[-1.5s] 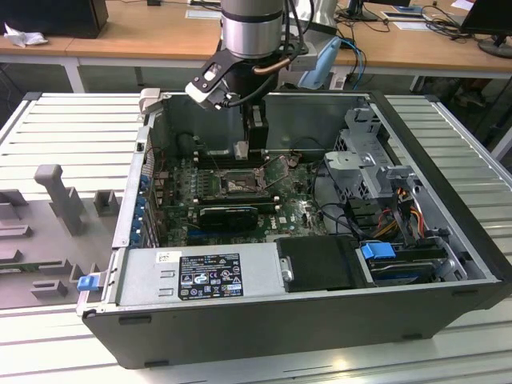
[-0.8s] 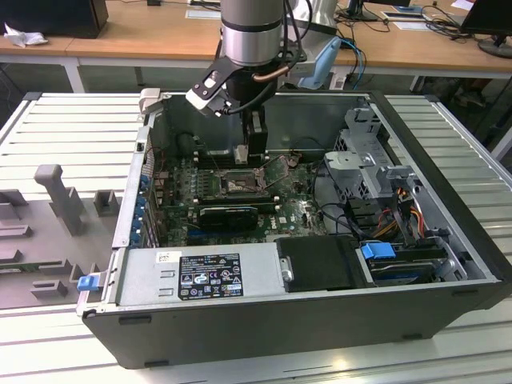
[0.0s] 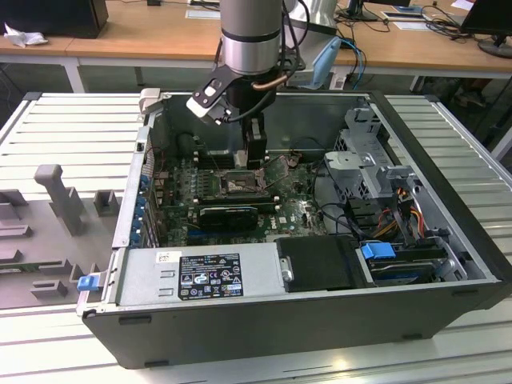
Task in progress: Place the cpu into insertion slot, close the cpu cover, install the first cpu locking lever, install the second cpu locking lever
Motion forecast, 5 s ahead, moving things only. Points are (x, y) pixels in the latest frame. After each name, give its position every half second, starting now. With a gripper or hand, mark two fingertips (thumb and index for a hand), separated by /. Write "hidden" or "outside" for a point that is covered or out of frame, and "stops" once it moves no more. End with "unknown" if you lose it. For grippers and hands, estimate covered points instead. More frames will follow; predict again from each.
silver square CPU: (249, 159) (248, 161) (247, 162) (246, 165) (245, 168) (244, 171) (243, 173) (242, 177) (241, 179) stops
gripper: (253, 169)/(250, 152) (252, 171)/(249, 155) (251, 172)/(248, 156) (251, 174)/(248, 157) (250, 177)/(247, 161) (249, 179)/(246, 162) (245, 183)/(243, 167) (244, 186)/(242, 170) (244, 189)/(242, 173) stops

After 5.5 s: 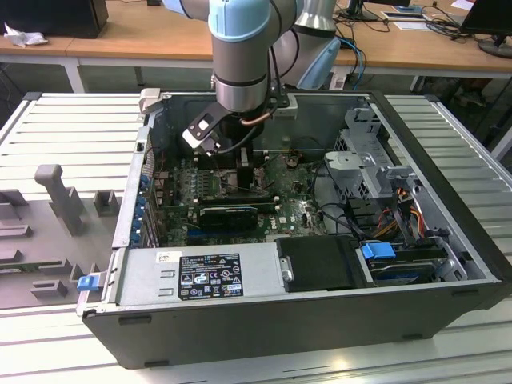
small black desktop computer: hidden hidden hidden hidden hidden hidden hidden (474, 44) (469, 42) (461, 40) (454, 37)
human hand on the right: outside outside outside outside outside outside outside (450, 74)/(446, 92) (447, 70)/(442, 89) (440, 64)/(436, 85) (434, 59)/(429, 80)
gripper: (244, 190)/(242, 172) (243, 184)/(243, 175) (243, 178)/(243, 178) (243, 175)/(243, 175) (243, 173)/(243, 173) (245, 173)/(245, 172) (246, 171)/(245, 171) (246, 171)/(246, 170) stops

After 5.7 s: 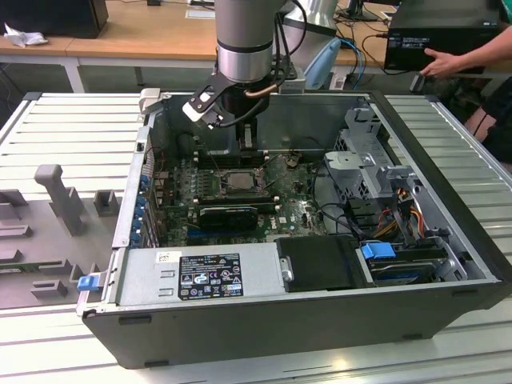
small black desktop computer: (443, 34) (441, 36) (439, 38) (437, 41) (435, 42) (434, 42) (433, 42) (433, 42) (431, 40) (430, 39) (428, 37)
human hand on the right: (425, 50)/(421, 74) (421, 52)/(418, 74) (418, 54)/(415, 75) (415, 56)/(412, 76) (412, 57)/(410, 77) (411, 58)/(409, 76) (404, 61)/(406, 77) (393, 66)/(403, 78) stops
human hand on the left: outside outside outside outside (475, 11)/(470, 16) outside outside (416, 2)/(406, 2) (408, 5)/(399, 11) (399, 9)/(392, 20) (394, 10)/(387, 25)
gripper: (246, 164)/(246, 164) (246, 162)/(246, 161) (246, 159)/(246, 159) (247, 157)/(246, 156) (247, 154)/(247, 154) (247, 153)/(247, 153) (248, 154)/(248, 153) (250, 154)/(250, 153) (253, 154)/(253, 153) (255, 154)/(255, 153) (257, 154)/(257, 153)

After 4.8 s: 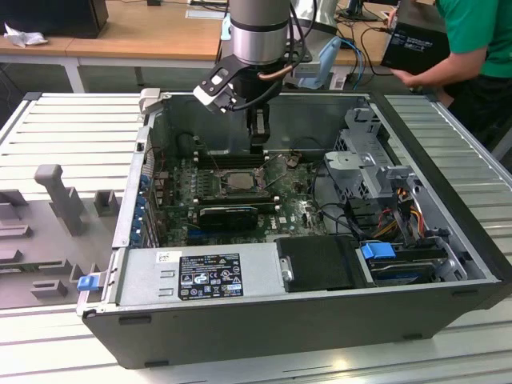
small black desktop computer: (429, 38) (427, 35) (426, 33) (425, 32) (423, 31) (422, 30) (420, 29) (418, 29) (415, 29) (413, 29) (410, 30)
human hand on the right: (391, 70)/(402, 79) (391, 67)/(400, 75) (391, 64)/(399, 72) (391, 62)/(399, 70) (390, 60)/(399, 68) (390, 58)/(399, 66) (389, 57)/(397, 66) (385, 60)/(392, 69) (381, 64)/(387, 72) (377, 68)/(381, 76) (374, 71)/(376, 79)
human hand on the left: (394, 11)/(388, 26) (393, 9)/(385, 23) (393, 7)/(384, 20) (394, 6)/(386, 17) (394, 4)/(387, 14) (395, 3)/(388, 11) (395, 2)/(389, 8) outside outside outside outside
gripper: (256, 154)/(256, 153) (258, 154)/(258, 153) (261, 154)/(261, 153) (263, 154)/(263, 153) (266, 153)/(266, 153) (268, 153)/(268, 153) (271, 153)/(271, 153) (275, 153)/(275, 153) (277, 153)/(277, 153) (279, 153)/(279, 153) (281, 153)/(281, 153)

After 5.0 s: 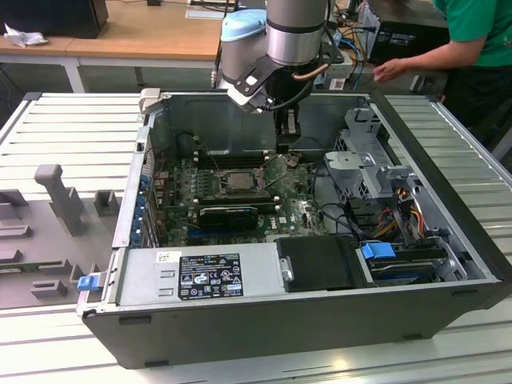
human hand on the right: (374, 71)/(376, 79) (388, 64)/(383, 74) (403, 56)/(390, 69) (417, 49)/(397, 63) (424, 44)/(401, 59) (419, 46)/(400, 56) (414, 47)/(398, 52) (409, 48)/(397, 49) (404, 42)/(395, 41) (402, 33)/(394, 31) outside
gripper: (281, 153)/(281, 153) (284, 153)/(284, 153) (290, 153)/(290, 153) (292, 158)/(292, 158) (294, 162)/(294, 162) (293, 165)/(293, 165) (291, 166)/(291, 165) stops

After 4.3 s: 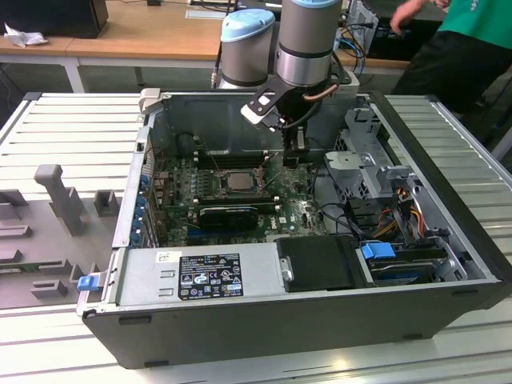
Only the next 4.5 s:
human hand on the right: (402, 33)/(394, 31) outside outside outside outside outside outside (406, 26)/(398, 24) (336, 37)/(329, 37) (217, 43)/(208, 44)
human hand on the left: (442, 8)/(434, 4) outside outside outside outside outside outside (411, 22)/(405, 28) outside outside

